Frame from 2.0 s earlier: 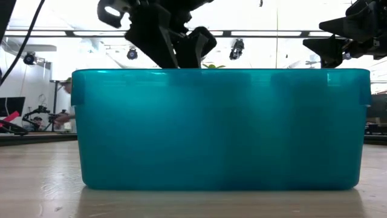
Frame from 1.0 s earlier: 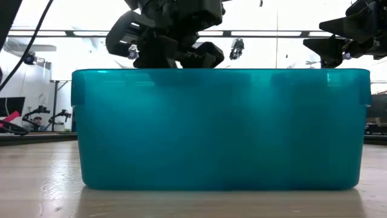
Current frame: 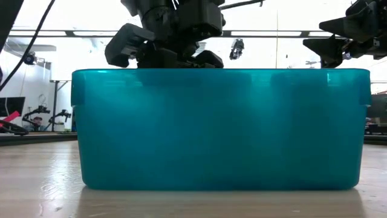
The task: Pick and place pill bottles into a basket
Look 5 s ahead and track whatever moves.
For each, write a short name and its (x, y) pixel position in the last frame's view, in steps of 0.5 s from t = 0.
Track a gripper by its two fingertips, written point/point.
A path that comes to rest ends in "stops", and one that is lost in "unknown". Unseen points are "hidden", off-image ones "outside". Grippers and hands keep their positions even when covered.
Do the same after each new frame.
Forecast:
white pill bottle: hidden hidden hidden hidden (212, 22) (185, 46) (164, 71) (164, 97) hidden hidden hidden
robot's left gripper: (214, 102)/(194, 104) (221, 102)/(203, 104) (217, 103)/(205, 104) (217, 74)/(207, 73) (213, 11)/(207, 2) outside (184, 49)/(172, 36) (186, 76)/(175, 68) (189, 79)/(180, 72) (181, 95)/(172, 89) (185, 95)/(176, 89)

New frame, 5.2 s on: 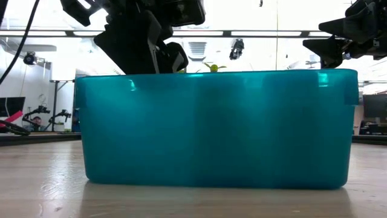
robot's left gripper: (186, 96)/(174, 88) (188, 95)/(175, 87) (189, 60)/(178, 50) (176, 82)/(168, 80) (163, 74)/(154, 70) (162, 87)/(152, 84) (161, 95)/(151, 92) (160, 100)/(150, 97) (161, 105)/(152, 102) (162, 117)/(152, 115) (162, 121)/(154, 119)

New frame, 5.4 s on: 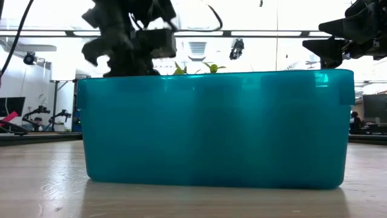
white pill bottle: hidden (162, 48) (165, 18) (160, 33) (149, 62) (149, 82) (151, 99) (149, 117) (148, 124) hidden hidden
robot's left gripper: (162, 113)/(156, 111) (176, 36)/(169, 24) (176, 14)/outside (180, 25)/(164, 0) (178, 39)/(160, 17) (179, 64)/(162, 47) (174, 84)/(156, 71) (179, 94)/(162, 82) (182, 100)/(165, 89) (184, 101)/(166, 88) (195, 95)/(177, 79)

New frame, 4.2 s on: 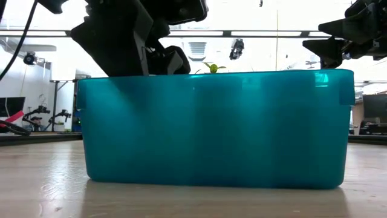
robot's left gripper: (182, 101)/(166, 90) (190, 98)/(170, 84) (197, 92)/(179, 76) (187, 93)/(167, 78) (190, 79)/(171, 60) (186, 58)/(167, 34) (202, 22)/(196, 1) (205, 6)/outside (172, 24)/(172, 9) (152, 28)/(145, 16) (141, 37)/(132, 26)

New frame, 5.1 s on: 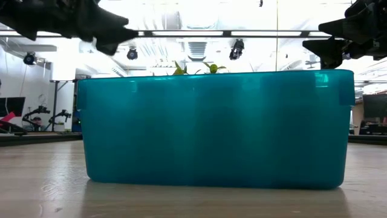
robot's left gripper: (137, 27)/(129, 17) (114, 18)/(105, 6) (99, 24)/(86, 10) (92, 25)/(78, 9) (94, 44)/(90, 40) (90, 48)/(90, 48) (88, 57)/(88, 57) stops
robot's right gripper: (317, 30)/(302, 44) (317, 30)/(302, 44) (316, 30)/(302, 44) (316, 30)/(302, 44) (317, 30)/(302, 44) (317, 30)/(302, 44) (316, 30)/(302, 44) (316, 31)/(302, 43) (316, 32)/(302, 43) (316, 32)/(302, 43) (310, 42)/(308, 43)

